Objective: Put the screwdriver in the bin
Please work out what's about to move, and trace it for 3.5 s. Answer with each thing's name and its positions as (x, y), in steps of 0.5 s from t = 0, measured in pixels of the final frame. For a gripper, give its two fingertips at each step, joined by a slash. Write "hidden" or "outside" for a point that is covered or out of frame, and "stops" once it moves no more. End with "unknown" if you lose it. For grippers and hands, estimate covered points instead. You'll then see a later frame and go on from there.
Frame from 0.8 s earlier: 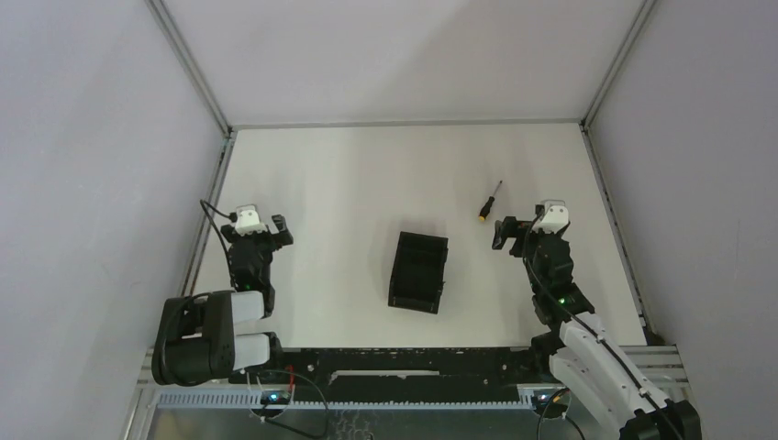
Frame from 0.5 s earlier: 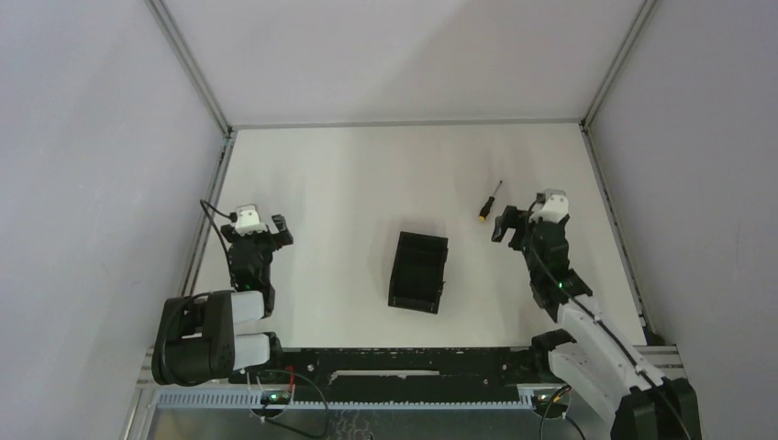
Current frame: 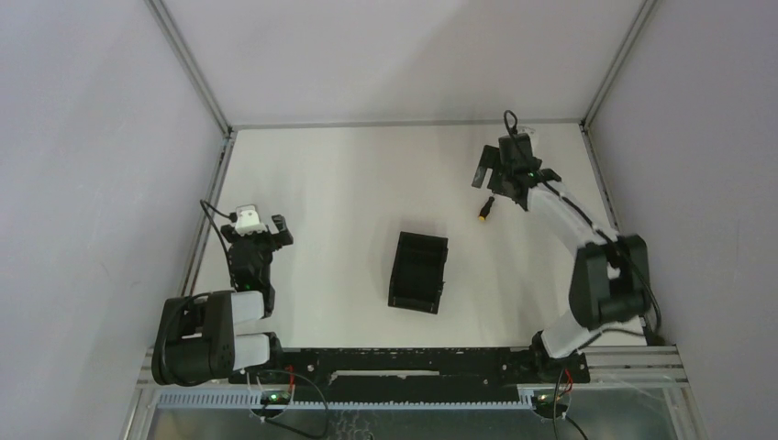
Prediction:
black and yellow screwdriver: (490, 202) (492, 202) (472, 201) hidden hidden hidden hidden (422, 280)
right gripper: (475, 186)/(518, 194) (484, 208)/(498, 210) (466, 212)/(475, 213) (437, 248)/(446, 250) (418, 285)/(427, 288) (412, 290)/(427, 292) (414, 279)/(446, 281) (460, 241)/(509, 243)

